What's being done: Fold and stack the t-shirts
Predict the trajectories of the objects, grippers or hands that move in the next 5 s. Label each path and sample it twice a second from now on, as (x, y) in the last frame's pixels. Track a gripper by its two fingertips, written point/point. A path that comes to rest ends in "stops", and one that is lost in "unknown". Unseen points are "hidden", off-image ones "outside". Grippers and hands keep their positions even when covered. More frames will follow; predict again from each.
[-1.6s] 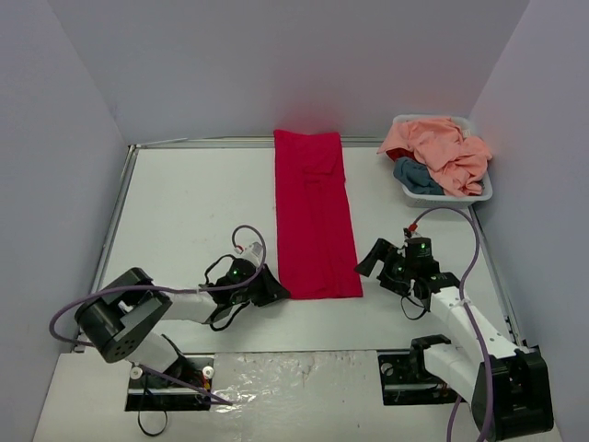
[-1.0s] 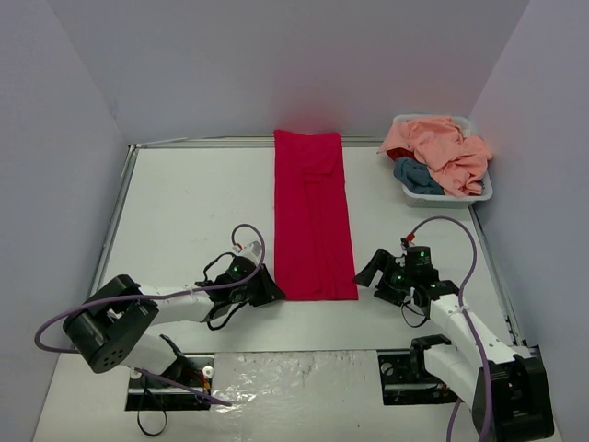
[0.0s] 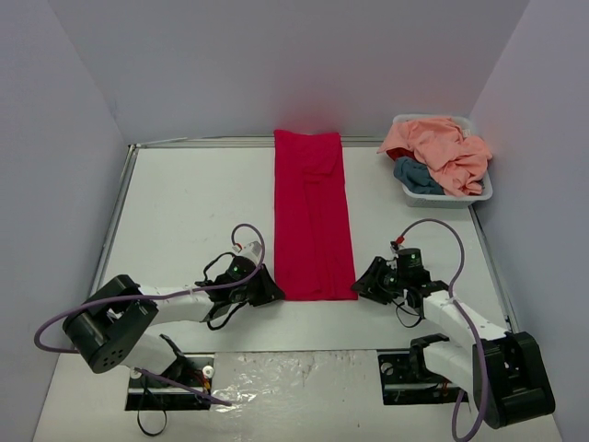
red t-shirt: (312, 218) (312, 218) (312, 219) (310, 225) (309, 231) (307, 234) (306, 229) (305, 220) (305, 212) (305, 207) (306, 205)
robot's left gripper: (282, 294)/(282, 294) (282, 294)/(282, 294) (282, 294)/(282, 294) (281, 298)/(281, 298) (275, 310)/(275, 310) (273, 315)/(273, 315) (270, 304)/(270, 304) (267, 287)/(267, 287) (261, 269)/(261, 269) (267, 251)/(267, 250) (271, 236)/(271, 236)
robot's right gripper: (352, 290)/(358, 293) (352, 292)/(354, 294) (352, 295)/(352, 295) (353, 298)/(353, 298) (352, 306)/(352, 306) (347, 309)/(347, 309) (345, 297)/(345, 297) (343, 279)/(343, 279) (340, 258)/(340, 258) (343, 246)/(343, 246) (346, 234)/(346, 234)

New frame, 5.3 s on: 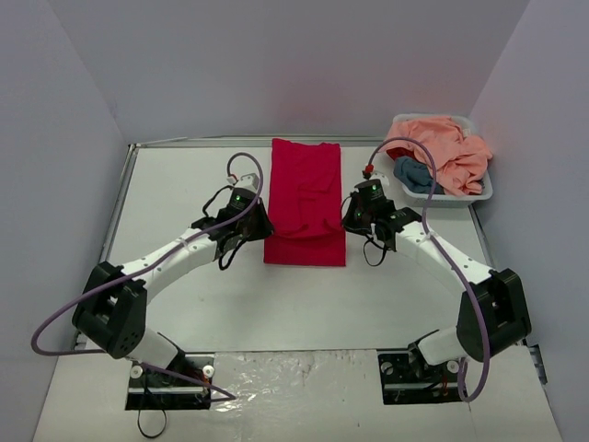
robot's left gripper: (271, 228)/(271, 228) (276, 216)/(276, 216) (275, 202)/(276, 202) (278, 199)/(278, 199) (278, 197)/(279, 197) (279, 199)/(279, 199) (277, 199)/(277, 199) (271, 197)/(280, 196) (267, 193)/(277, 191) (266, 206)/(272, 205) (261, 232)/(267, 232)
robot's right gripper: (343, 224)/(343, 224) (342, 214)/(342, 214) (337, 202)/(337, 202) (340, 198)/(340, 198) (339, 197)/(339, 197) (341, 199)/(341, 199) (339, 197)/(339, 197) (331, 197)/(347, 201) (333, 187)/(350, 192) (339, 193)/(350, 196) (344, 214)/(355, 217)

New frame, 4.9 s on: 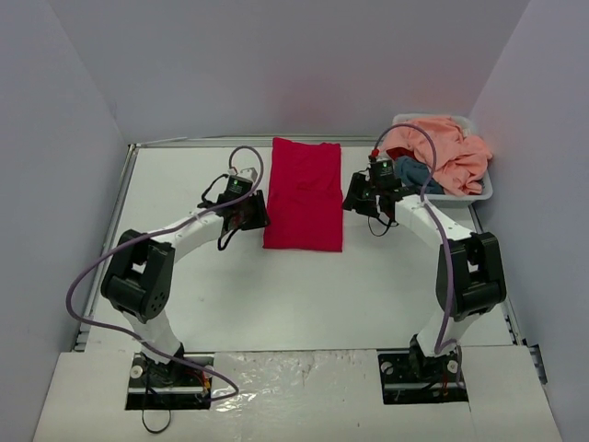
robot's left gripper: (262, 223)/(268, 222) (259, 241)/(266, 240) (260, 244)/(267, 243) (265, 244)/(269, 244) (268, 244)/(268, 244) (268, 244)/(268, 244) (269, 244)/(269, 244) (269, 243)/(269, 243) (269, 244)/(269, 244) (270, 243)/(270, 243) (270, 251)/(270, 251)
robot's right gripper: (343, 208)/(355, 211) (343, 223)/(355, 225) (343, 225)/(355, 227) (340, 227)/(352, 230) (338, 231)/(348, 234) (333, 241)/(343, 243) (329, 241)/(337, 243) (330, 243)/(338, 244) (333, 245)/(340, 246) (337, 247)/(337, 247) (338, 253)/(338, 253)

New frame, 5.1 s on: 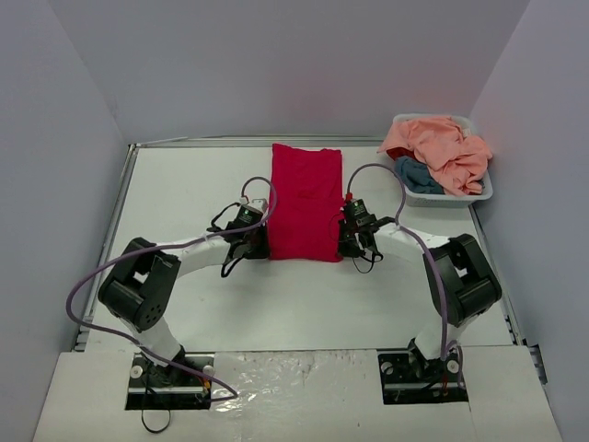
red t-shirt: (306, 204) (303, 227) (300, 248) (298, 259) (298, 252) (300, 242) (302, 234) (304, 233) (305, 232) stops
robot's left gripper: (269, 253)/(269, 253) (268, 273)/(268, 273) (263, 294)/(263, 294) (255, 307)/(255, 307) (252, 291)/(252, 291) (247, 273)/(247, 273) (253, 254)/(253, 254) (256, 239)/(256, 239) (261, 229)/(261, 229) (261, 222)/(261, 222) (263, 215)/(263, 215)
robot's right gripper: (337, 256)/(337, 256) (335, 272)/(335, 272) (328, 298)/(328, 298) (329, 313)/(329, 313) (328, 296)/(328, 296) (333, 277)/(333, 277) (341, 256)/(341, 256) (343, 241)/(343, 241) (345, 230)/(345, 230) (343, 222)/(343, 222) (342, 214)/(342, 214)

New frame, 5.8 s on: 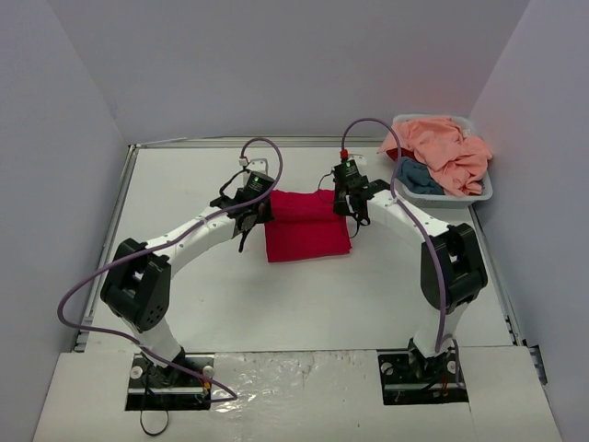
robot's left gripper: (263, 211)/(263, 211) (262, 207)/(262, 207) (261, 200)/(261, 200) (262, 199)/(262, 199) (260, 196)/(267, 195) (249, 189)/(266, 188) (240, 217)/(256, 215) (250, 220)/(250, 220) (273, 199)/(273, 199) (276, 190)/(276, 190) (273, 199)/(273, 199)
robot's right gripper: (341, 210)/(341, 210) (341, 204)/(341, 204) (340, 197)/(340, 197) (338, 194)/(338, 194) (334, 191)/(340, 191) (326, 183)/(346, 185) (314, 208)/(332, 207) (323, 193)/(323, 193) (321, 184)/(321, 184) (318, 190)/(318, 190) (310, 187)/(310, 187)

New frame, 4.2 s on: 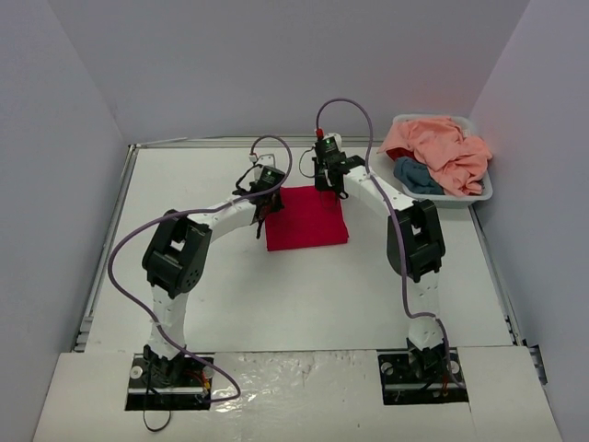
robot's left gripper: (273, 202)/(273, 202) (277, 190)/(277, 190) (273, 199)/(273, 199) (273, 199)/(273, 199) (273, 200)/(273, 200) (271, 200)/(273, 200) (256, 171)/(264, 169) (233, 223)/(242, 221) (213, 232)/(222, 228) (205, 235)/(217, 230) (200, 244)/(212, 238)
robot's right gripper: (321, 187)/(321, 187) (315, 191)/(315, 191) (307, 187)/(307, 187) (310, 192)/(310, 192) (329, 192)/(329, 192) (330, 191)/(330, 191) (326, 184)/(332, 184) (292, 225)/(299, 223) (272, 250)/(277, 247) stops

